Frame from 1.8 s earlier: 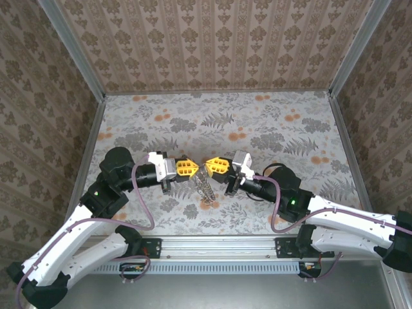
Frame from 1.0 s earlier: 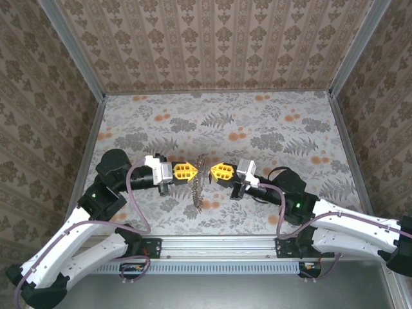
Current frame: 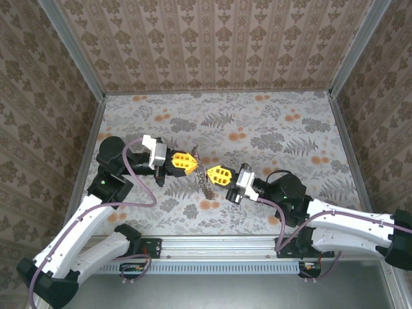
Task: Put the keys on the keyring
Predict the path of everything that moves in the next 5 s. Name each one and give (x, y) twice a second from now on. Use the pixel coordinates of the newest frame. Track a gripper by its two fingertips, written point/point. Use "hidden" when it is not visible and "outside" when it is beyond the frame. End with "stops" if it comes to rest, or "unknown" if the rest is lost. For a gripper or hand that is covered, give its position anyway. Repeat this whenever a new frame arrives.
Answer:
large metal keyring with small rings: (202, 173) (199, 174) (198, 177) (197, 180) (198, 180) (198, 179) (197, 182) (197, 180) (198, 178) (198, 180) (198, 181)

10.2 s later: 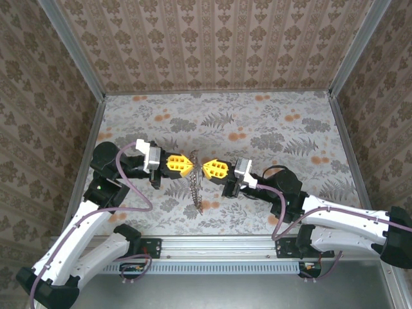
robot's right gripper: (204, 166)/(204, 165) (204, 167)/(204, 166) (204, 167)/(204, 167) (203, 168)/(204, 167) (203, 168)/(203, 167) (202, 168)/(202, 167) (200, 167)/(200, 166) (198, 168)/(198, 168) (197, 168)/(197, 167) (196, 171)/(197, 168) (206, 176)/(210, 166)

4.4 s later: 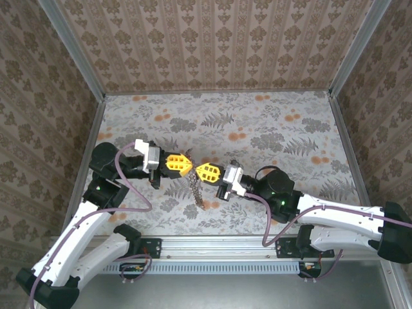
large metal keyring with small rings: (194, 179) (196, 181) (197, 183) (199, 185) (204, 184) (209, 182) (213, 180) (213, 182) (211, 182) stops
key with black head: (196, 172) (198, 175) (200, 177) (202, 180) (206, 178) (211, 177) (214, 175) (215, 176) (214, 176) (212, 176) (214, 179)
robot's left gripper: (191, 165)/(191, 165) (191, 165)/(191, 165) (200, 173)/(200, 174) (199, 173)/(199, 174) (200, 173)/(200, 173) (194, 155)/(197, 166) (207, 161)/(209, 172) (206, 159)/(209, 171) (212, 165)/(212, 166) (207, 167)/(207, 167) (207, 172)/(207, 172)
robot's right gripper: (197, 169)/(197, 169) (201, 176)/(204, 167) (203, 175)/(206, 165) (202, 179)/(204, 170) (202, 175)/(202, 174) (213, 166)/(213, 165) (214, 167)/(215, 166) (214, 168)/(215, 167) (216, 166)/(216, 166) (215, 167)/(216, 163) (212, 172)/(213, 166)

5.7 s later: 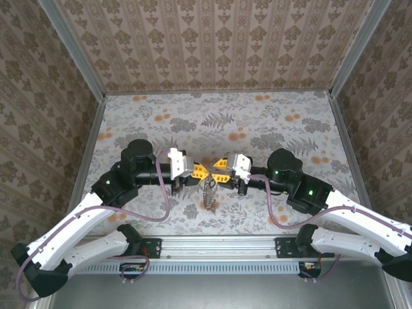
robot's right gripper: (212, 176)/(214, 167) (211, 180)/(212, 172) (211, 178)/(212, 172) (213, 181)/(215, 171) (212, 179)/(214, 171) (212, 175)/(212, 174) stops

